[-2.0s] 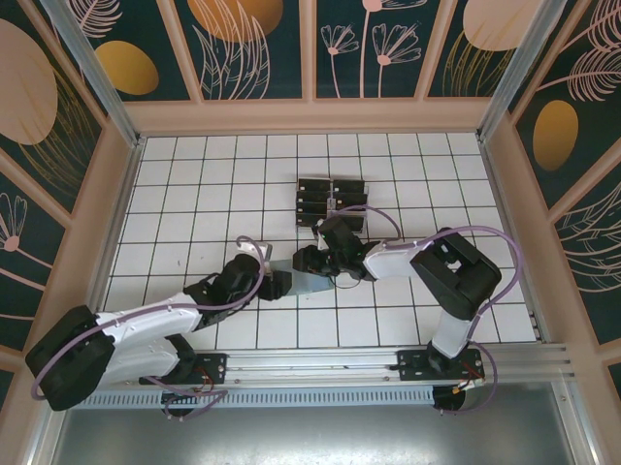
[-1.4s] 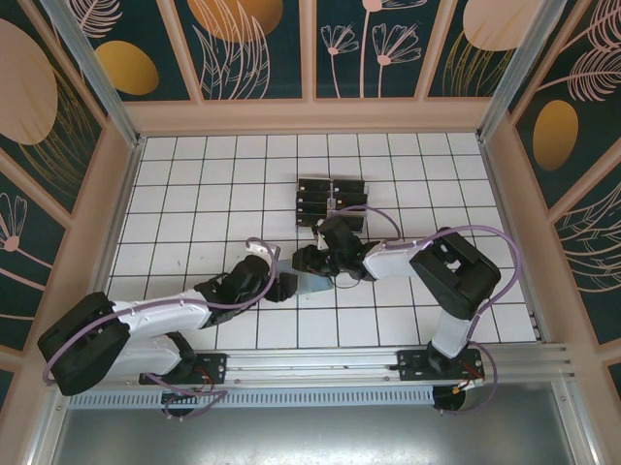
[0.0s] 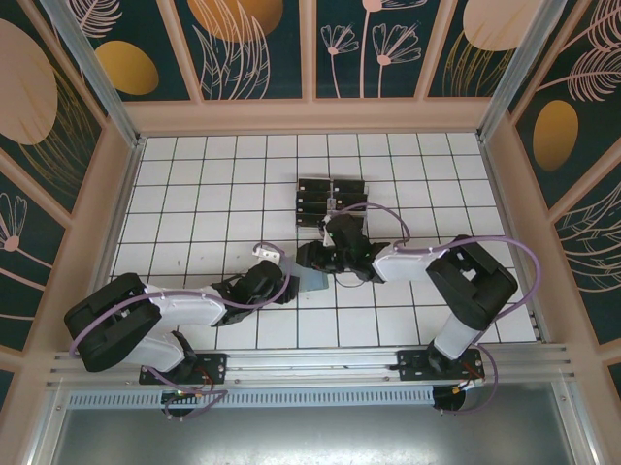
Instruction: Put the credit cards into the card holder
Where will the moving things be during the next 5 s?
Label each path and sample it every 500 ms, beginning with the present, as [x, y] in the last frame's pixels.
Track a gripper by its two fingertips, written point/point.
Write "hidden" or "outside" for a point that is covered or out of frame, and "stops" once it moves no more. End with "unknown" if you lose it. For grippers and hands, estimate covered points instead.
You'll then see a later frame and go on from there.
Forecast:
robot's left gripper: [271, 274]/[294, 279] [270, 274]/[293, 278] [248, 262]/[276, 262] [238, 261]/[266, 256] [243, 250]/[277, 245] [239, 235]/[271, 226] stops
robot's right gripper: [297, 257]/[307, 260] [299, 263]/[309, 265] [275, 252]/[284, 254] [266, 261]/[276, 262] [307, 200]/[318, 201] [334, 199]/[346, 197] [304, 211]/[314, 206] [308, 212]/[317, 205] [308, 214]/[317, 206] [311, 214]/[317, 208] [313, 215]/[316, 213]

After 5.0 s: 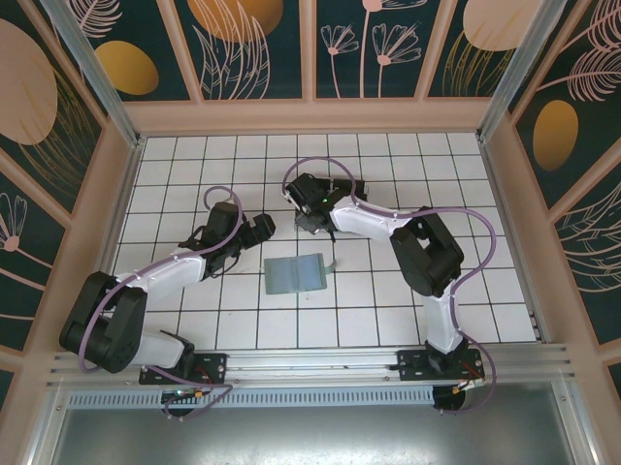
black credit card: [310, 222] [308, 223] [308, 223] [306, 225] [304, 225] [303, 215] [304, 227] [309, 253] [310, 261] stops
robot's left gripper: [241, 236]/[268, 223] [241, 237]/[268, 225] [242, 237]/[269, 225] [244, 236]/[271, 225] [245, 234]/[272, 223] [241, 230]/[268, 219] [233, 247]/[261, 237] [241, 271]/[273, 266] [238, 274]/[271, 272] stops
robot's right gripper: [313, 215]/[316, 213] [313, 213]/[313, 213] [313, 213]/[313, 213] [309, 215]/[309, 215] [305, 214]/[305, 214] [303, 203]/[303, 203] [311, 217]/[311, 217] [320, 259]/[320, 259] [321, 262]/[321, 262] stops

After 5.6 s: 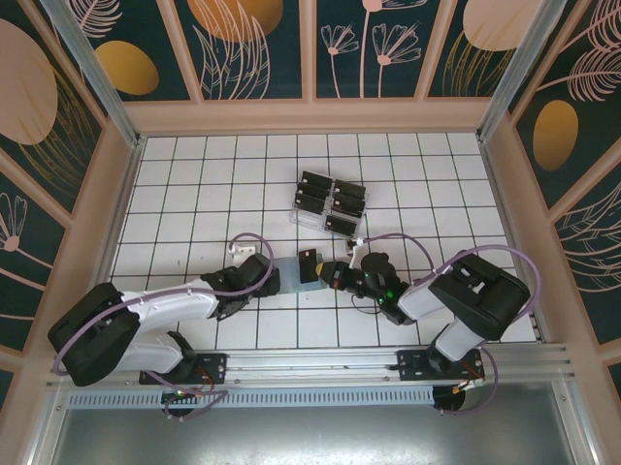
black credit card: [309, 266] [305, 265] [302, 269] [299, 270] [297, 270] [297, 269] stops
robot's right gripper: [318, 267]/[318, 267] [315, 266]/[315, 266] [311, 270]/[311, 270] [308, 270]/[308, 270] [306, 270]/[306, 271] [306, 271]/[306, 271] [314, 266]/[314, 266] stops

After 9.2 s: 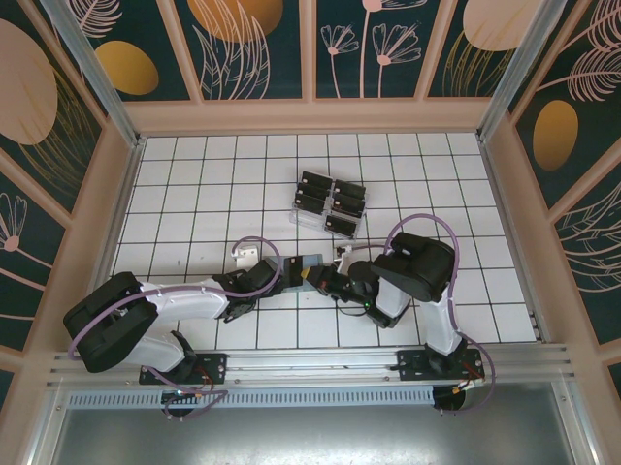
blue-green card holder: [293, 273] [293, 273] [294, 273] [295, 273] [295, 273] [293, 274] [292, 274] [297, 274] [302, 275] stops
robot's left gripper: [239, 279]/[272, 274] [239, 279]/[272, 274] [241, 267]/[274, 261] [247, 262]/[277, 253] [256, 269]/[283, 260] [259, 270]/[285, 261] [260, 268]/[287, 259] [262, 261]/[290, 253] [271, 262]/[298, 255] [276, 264]/[301, 257] [264, 259]/[292, 251]
robot's right gripper: [304, 272]/[304, 272] [299, 271]/[301, 273] [298, 264]/[304, 267] [301, 263]/[306, 264] [301, 265]/[305, 265] [299, 265]/[300, 265] [293, 266]/[297, 267] [308, 267]/[313, 269] [311, 269]/[315, 270] stops

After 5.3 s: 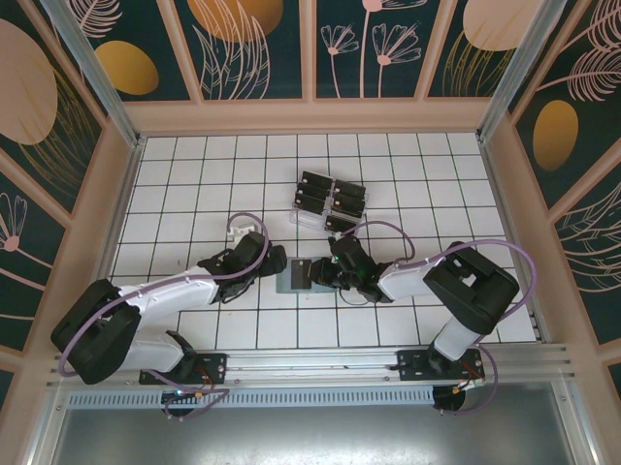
black credit card: [302, 274] [299, 275] [296, 275] [294, 275] [293, 275] stops
robot's left gripper: [246, 259]/[278, 253] [243, 267]/[276, 263] [242, 271]/[275, 268] [241, 270]/[274, 268] [238, 269]/[271, 265] [236, 273]/[269, 270] [235, 275]/[268, 272] [235, 275]/[268, 271] [234, 275]/[267, 271] [235, 270]/[269, 267] [249, 259]/[282, 255]
robot's right gripper: [311, 271]/[313, 272] [311, 272]/[313, 272] [309, 271]/[310, 271] [302, 272]/[302, 272] [297, 265]/[300, 265] [300, 267]/[303, 268] [300, 271]/[304, 272] [299, 272]/[304, 273] [295, 271]/[300, 272] [299, 257]/[308, 258] [311, 255]/[321, 253]

